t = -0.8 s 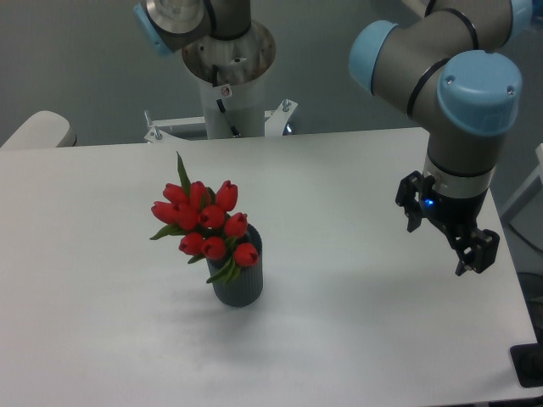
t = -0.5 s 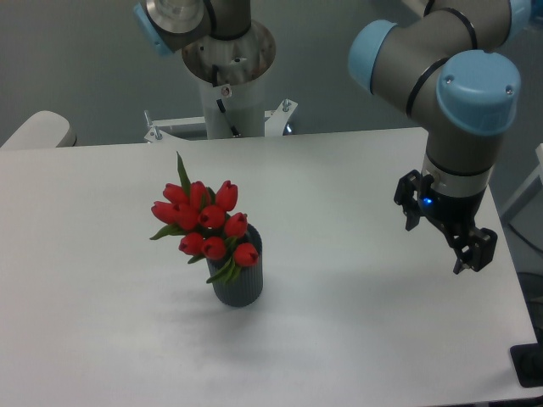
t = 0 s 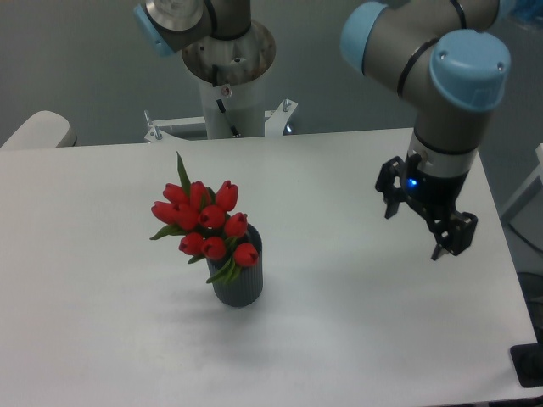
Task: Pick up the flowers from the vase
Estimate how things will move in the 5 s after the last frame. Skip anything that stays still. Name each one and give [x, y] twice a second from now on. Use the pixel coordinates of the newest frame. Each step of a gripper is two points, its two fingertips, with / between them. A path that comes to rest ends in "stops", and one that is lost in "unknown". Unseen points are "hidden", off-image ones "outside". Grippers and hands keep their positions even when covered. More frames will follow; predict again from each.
gripper: [436, 255]/[392, 217] [422, 229]/[379, 195] [384, 217]/[344, 183] [324, 221]/[285, 186] [285, 223]/[247, 186] [265, 227]/[227, 189] [244, 236]/[209, 199] [250, 243]/[215, 206] [246, 249]/[212, 212] [235, 253]/[203, 215] [226, 250]/[207, 228]

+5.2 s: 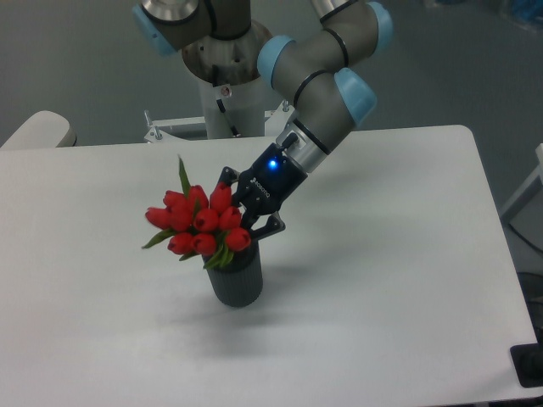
red tulip bouquet: [202, 226] [207, 225] [216, 220] [226, 212] [245, 202] [260, 194] [264, 186] [271, 180] [295, 184] [369, 211] [408, 225]
gripper: [223, 248]/[208, 231] [226, 247]/[213, 233] [234, 245]/[221, 232] [237, 233]/[222, 219] [254, 226]/[236, 213] [267, 222]/[248, 208] [259, 215]/[241, 199] [268, 213]/[250, 197] [288, 213]/[268, 197] [360, 243]/[338, 227] [434, 269]/[410, 256]

